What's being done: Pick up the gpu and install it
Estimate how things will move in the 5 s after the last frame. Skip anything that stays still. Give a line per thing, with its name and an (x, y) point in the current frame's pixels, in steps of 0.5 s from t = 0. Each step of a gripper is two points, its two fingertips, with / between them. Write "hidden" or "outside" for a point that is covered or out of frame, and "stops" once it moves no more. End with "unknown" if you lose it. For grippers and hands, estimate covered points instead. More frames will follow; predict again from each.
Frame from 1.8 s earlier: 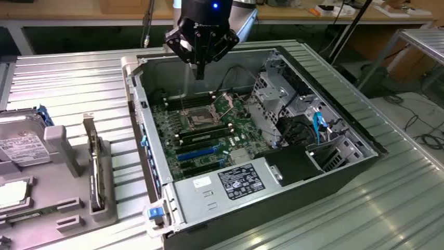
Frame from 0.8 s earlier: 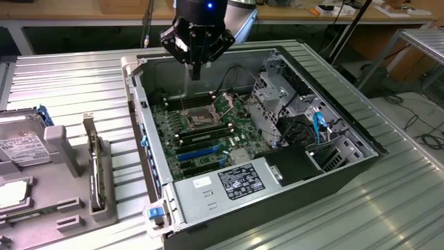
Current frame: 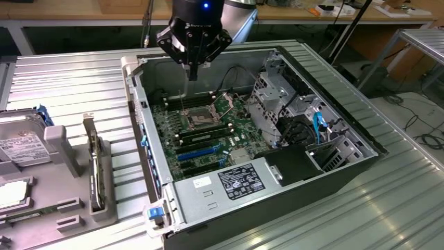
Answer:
black two-finger robot gripper: (191, 80)/(195, 80) (189, 80)/(193, 80) (188, 80)/(192, 80) (186, 80)/(191, 80) (185, 81)/(189, 81) (182, 81)/(186, 81) (179, 81)/(183, 81) (177, 82)/(181, 82) (175, 82)/(179, 82) (172, 82)/(177, 82) (169, 83)/(173, 83)

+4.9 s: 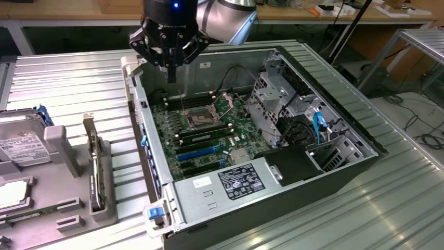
black two-finger robot gripper: (170, 83)/(174, 83) (166, 83)/(170, 83) (162, 84)/(166, 84) (158, 84)/(162, 84) (153, 85)/(158, 85) (149, 85)/(154, 85) (145, 86)/(149, 86) (140, 86)/(145, 86) (136, 87)/(141, 87) (131, 87)/(136, 87) (126, 88)/(130, 88)

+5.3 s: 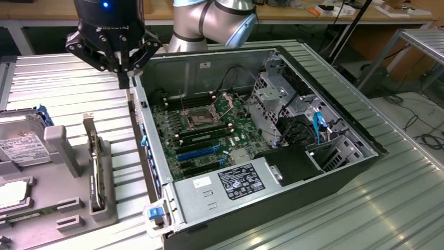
black two-finger robot gripper: (122, 88)/(127, 88) (116, 89)/(121, 89) (109, 90)/(114, 89) (103, 91)/(109, 90) (97, 91)/(102, 91) (88, 93)/(94, 92) (81, 94)/(87, 93) (74, 95)/(80, 94) (67, 95)/(73, 95) stops

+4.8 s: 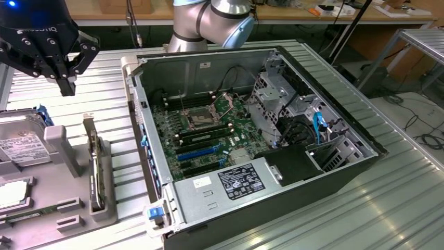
black two-finger robot gripper: (65, 96)/(71, 95) (65, 96)/(71, 96) (66, 97)/(71, 97) (64, 100)/(74, 99) (52, 105)/(84, 101) (47, 107)/(88, 102) (47, 108)/(88, 103) (47, 109)/(89, 105) (47, 111)/(89, 107) (47, 113)/(89, 109) (47, 115)/(89, 110)

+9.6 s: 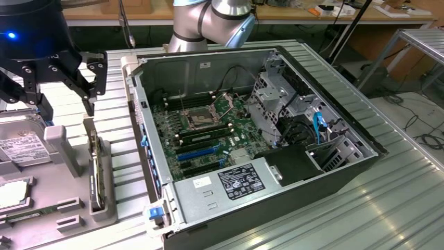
black two-finger robot gripper: (49, 121)/(91, 116) (50, 122)/(91, 116) (50, 122)/(91, 117) (51, 123)/(91, 118) (51, 124)/(91, 118) (52, 125)/(91, 119) (52, 126)/(92, 120) (53, 127)/(92, 121) (53, 128)/(93, 123) stops

